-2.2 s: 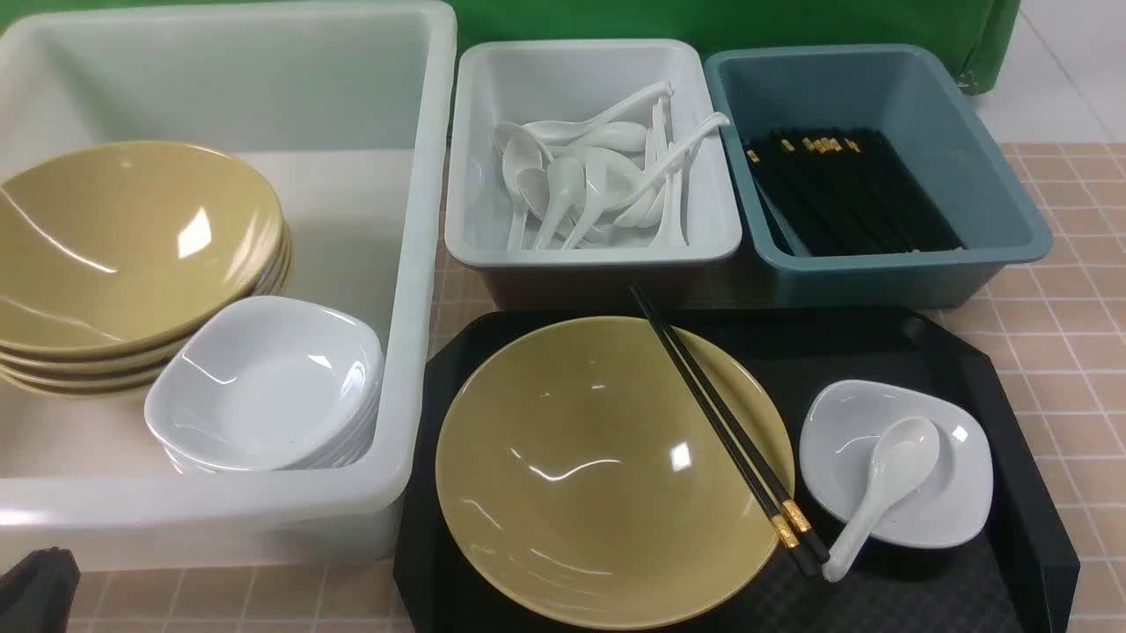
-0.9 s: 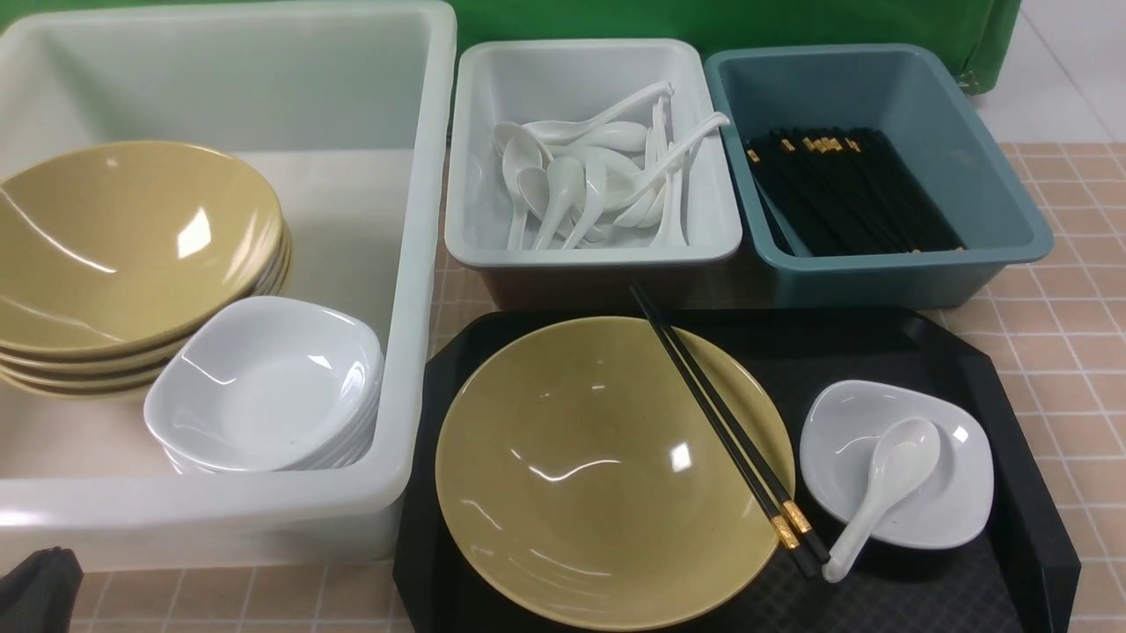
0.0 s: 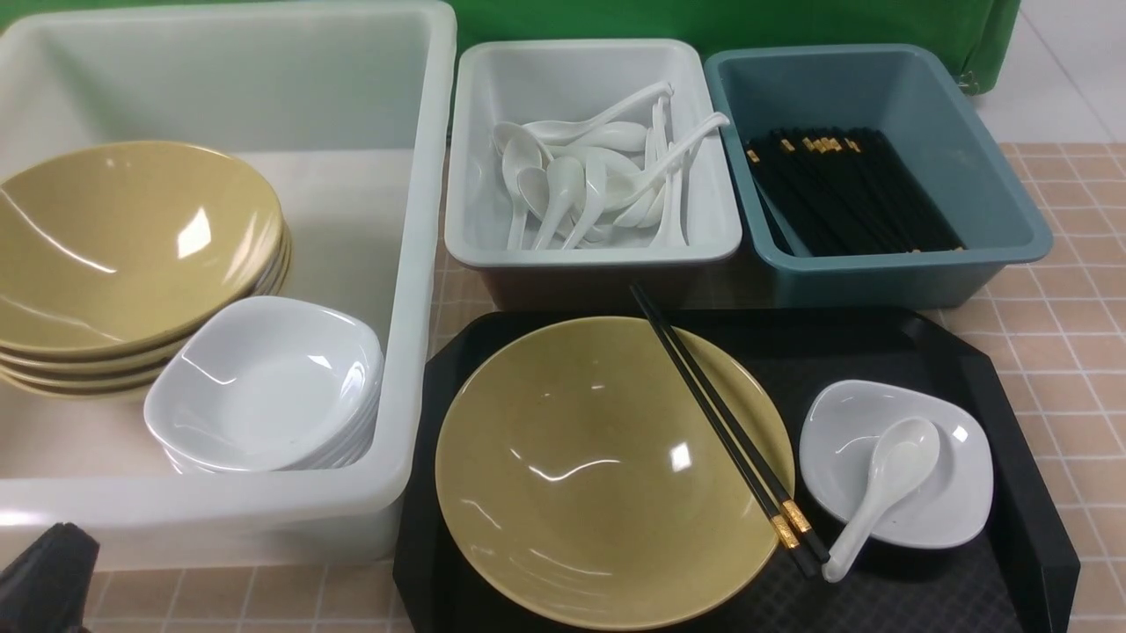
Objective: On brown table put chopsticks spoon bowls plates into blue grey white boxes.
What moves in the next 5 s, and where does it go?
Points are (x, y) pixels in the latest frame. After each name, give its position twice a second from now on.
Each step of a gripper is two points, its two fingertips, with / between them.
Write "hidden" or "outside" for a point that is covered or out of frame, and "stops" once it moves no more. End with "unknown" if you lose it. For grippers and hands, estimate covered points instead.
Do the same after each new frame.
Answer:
pair of black chopsticks: (732, 431) (732, 431) (732, 431) (732, 431) (732, 431) (736, 424) (758, 369) (795, 260) (830, 185) (834, 197) (834, 197)
robot's left gripper: (74, 547)/(74, 547) (88, 504)/(88, 504) (77, 417)/(77, 417) (281, 470)/(281, 470) (318, 461)/(319, 462) (328, 420)/(328, 420) (364, 365)/(364, 366) (605, 96)/(605, 97) (595, 131)/(596, 131) (461, 263)/(461, 263) (440, 347)/(440, 347)
robot's right gripper: outside outside outside (898, 413)/(903, 406) (681, 409)/(737, 356) (690, 429)/(731, 391) (702, 356)/(718, 342) (780, 42)/(801, 35) (823, 138)/(877, 125) (896, 269)/(970, 247) (815, 546)/(888, 520)

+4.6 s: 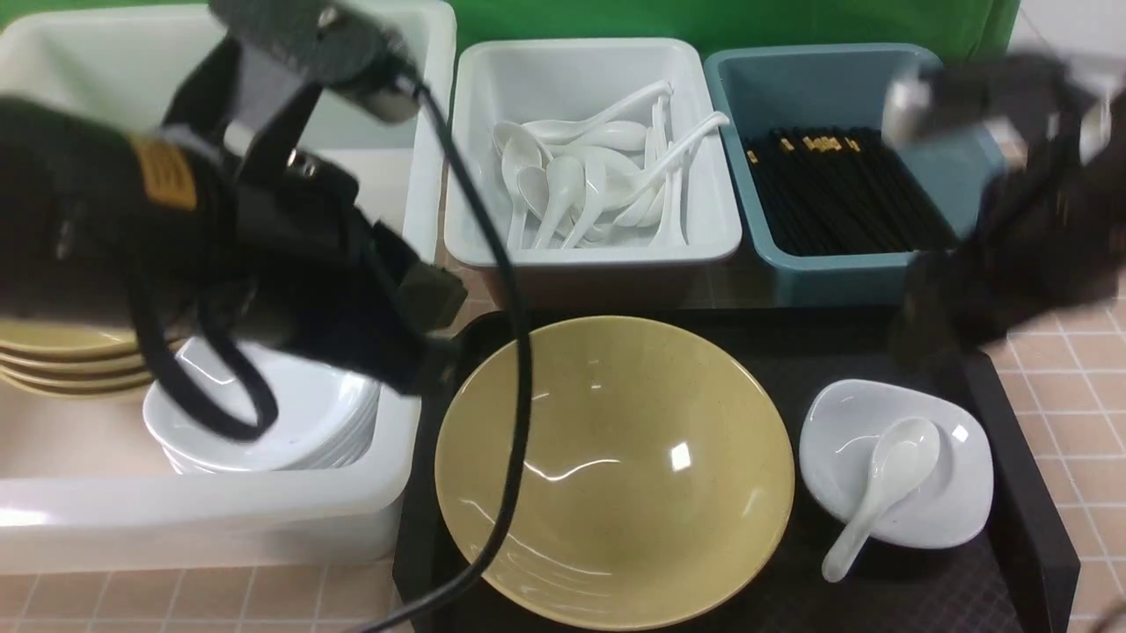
white soup spoon: (887, 489) (887, 489) (887, 489) (895, 493) (910, 501) (844, 290) (654, 190) (632, 162) (640, 158) stops
large tan bowl: (614, 471) (614, 471) (614, 471) (614, 471) (614, 471) (614, 471) (614, 471) (614, 471) (614, 471) (640, 466) (476, 354)
robot's left gripper: (446, 299)/(446, 299) (437, 356)/(438, 357) (434, 373)/(434, 373) (434, 372)/(434, 373) (434, 372)/(434, 373) (356, 316)/(356, 316) (370, 211)/(370, 211) (488, 287)/(490, 288) (534, 285)/(578, 316) (557, 371)/(577, 388) (524, 240)/(524, 240)
robot's right gripper: (896, 353)/(971, 330) (806, 531)/(880, 509) (862, 463)/(942, 466) (844, 490)/(922, 491) (862, 467)/(874, 466) (785, 251)/(797, 247) (602, 54)/(639, 48) (639, 96)/(702, 67) (871, 285)/(905, 254) (885, 299)/(912, 271) (757, 167)/(761, 161)

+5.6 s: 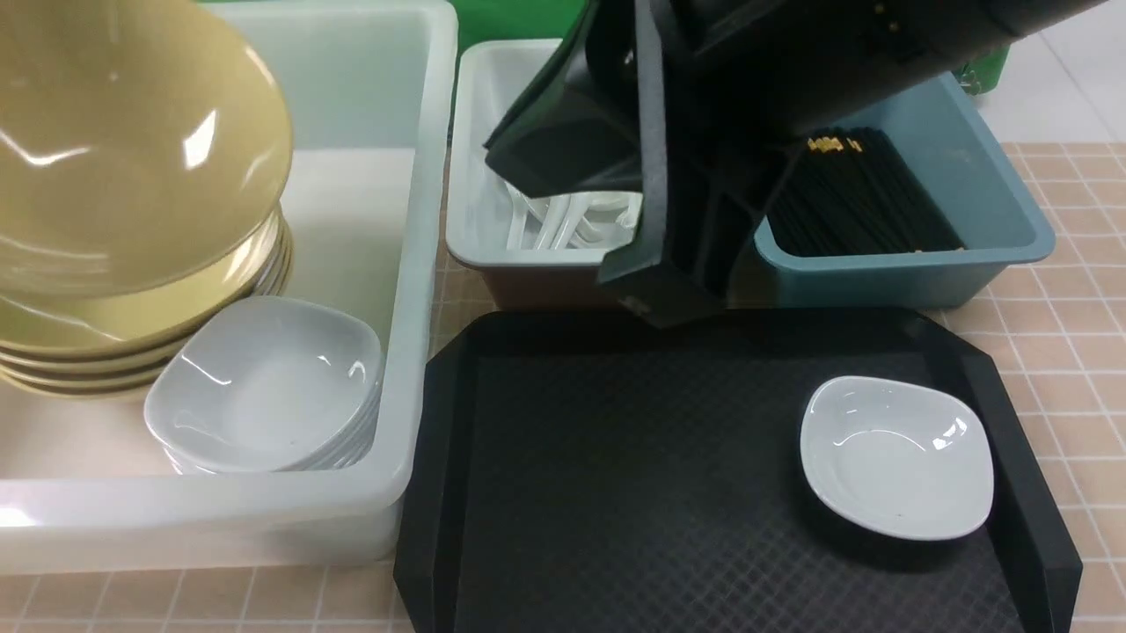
large tan bowl: (113, 137) (109, 229) stops
small white dish: (896, 457) (896, 457) (896, 457) (896, 457) (896, 457) (859, 434) (646, 407) (434, 380) (222, 353) (236, 362) (250, 370)
robot's left gripper: outside outside/(2, 243) outside/(14, 7) (659, 288)/(725, 319) (813, 409)/(875, 438) (835, 368)/(835, 368) (405, 152)/(406, 152) (179, 276)/(181, 277) (138, 260)/(209, 284) (6, 299)/(37, 304) outside
robot's right gripper: (513, 169)/(517, 160) (553, 225)/(556, 216) (758, 169)/(762, 163) outside outside outside (749, 313)/(752, 304) (598, 361)/(602, 352) (613, 349)/(616, 339) (675, 304)/(680, 295) (902, 330)/(908, 319)

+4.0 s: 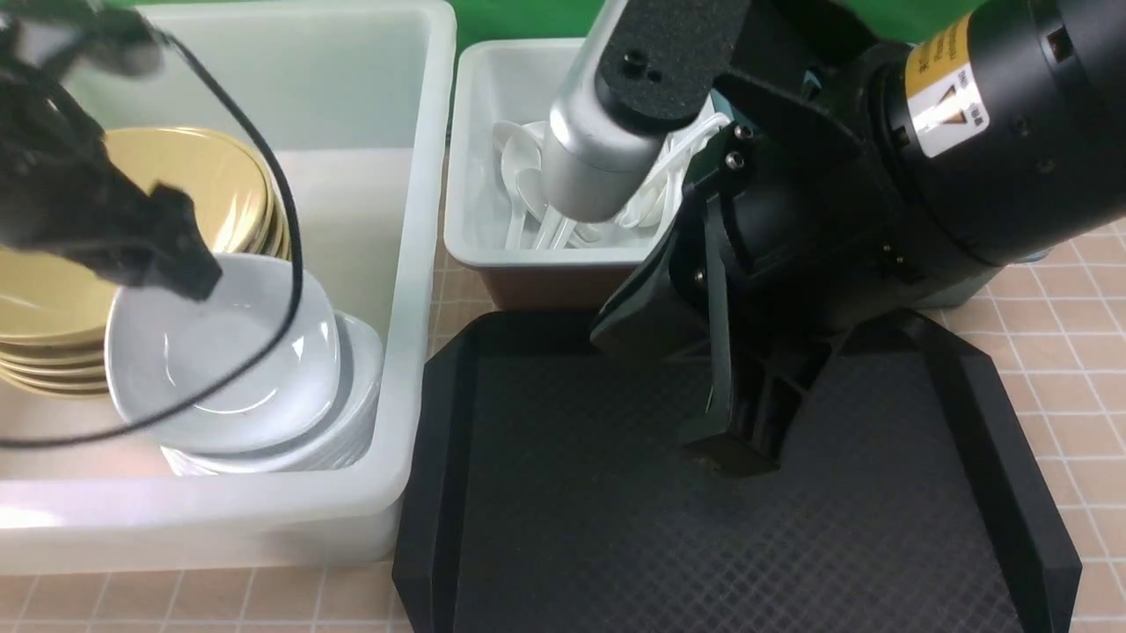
small white dish: (222, 353) (236, 362) (250, 370) (264, 378) stops
robot's left gripper: (138, 260)/(209, 284) (6, 299)/(37, 304) outside outside outside outside outside outside outside (13, 511)/(13, 511) (59, 567)/(59, 567)
robot's right gripper: (613, 349)/(616, 339) (675, 304)/(680, 295) (902, 330)/(908, 319) (913, 295)/(919, 283) (963, 339)/(969, 328) outside outside stops

